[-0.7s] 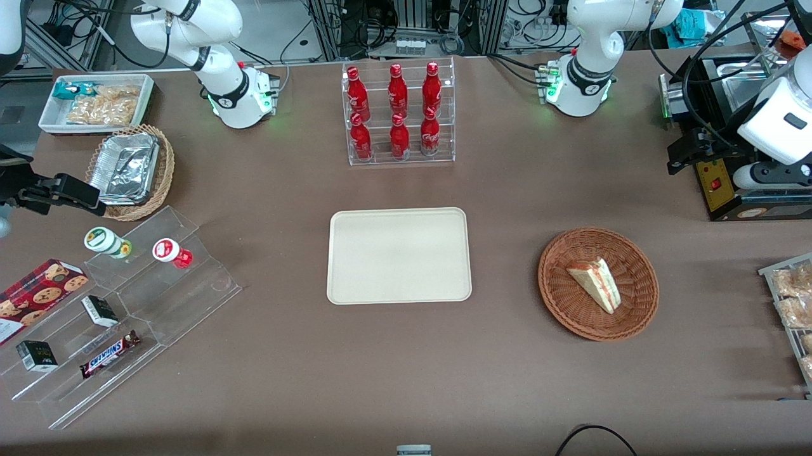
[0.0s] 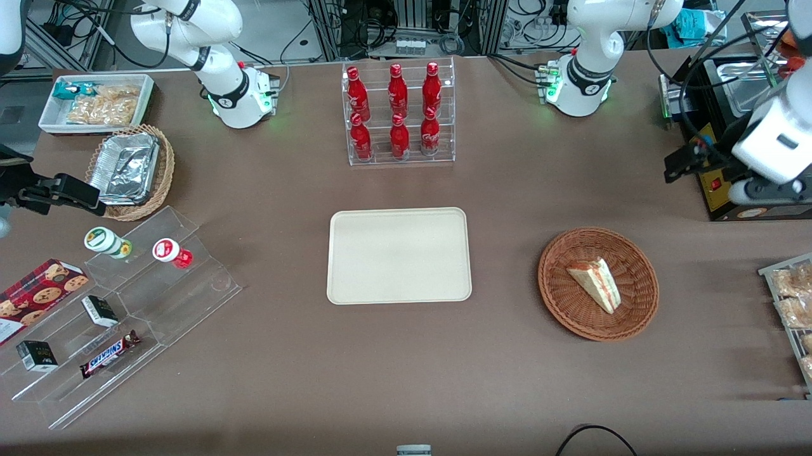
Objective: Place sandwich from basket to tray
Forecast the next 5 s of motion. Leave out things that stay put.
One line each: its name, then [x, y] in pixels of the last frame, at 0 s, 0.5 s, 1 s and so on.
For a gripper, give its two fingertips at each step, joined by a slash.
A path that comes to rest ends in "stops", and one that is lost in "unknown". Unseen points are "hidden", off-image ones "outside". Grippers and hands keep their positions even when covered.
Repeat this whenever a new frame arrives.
triangular sandwich: [596, 282] [596, 282] [596, 282] [596, 282] [596, 283] [576, 281] [494, 261] [439, 257] [403, 255] stops
gripper: [669, 177]/[722, 175] [632, 252]/[669, 232] [604, 292]/[629, 265] [591, 290]/[614, 264] [589, 283]/[602, 267] [582, 281]/[589, 274] [474, 254]/[484, 250] [409, 249]/[419, 247] [400, 245]/[411, 245] [391, 251]/[424, 248] [475, 260]/[517, 255]

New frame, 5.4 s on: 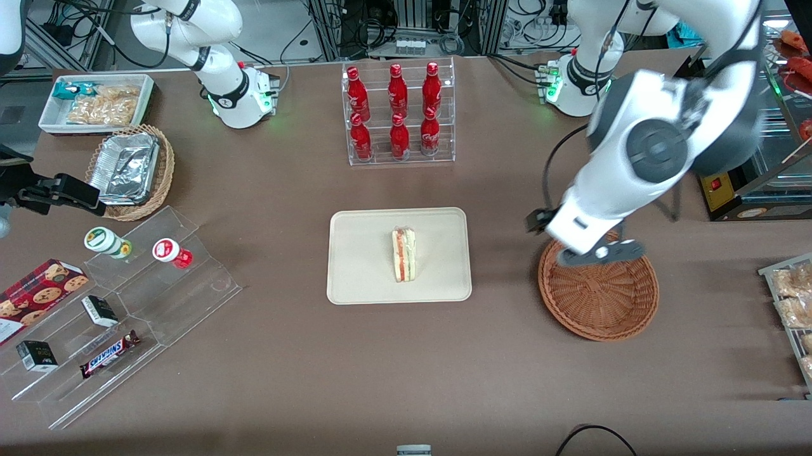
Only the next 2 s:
gripper: [541, 228]/[586, 223] [620, 185]/[669, 180] [654, 177]/[704, 174] [665, 175]/[717, 172] [669, 177]/[721, 174]

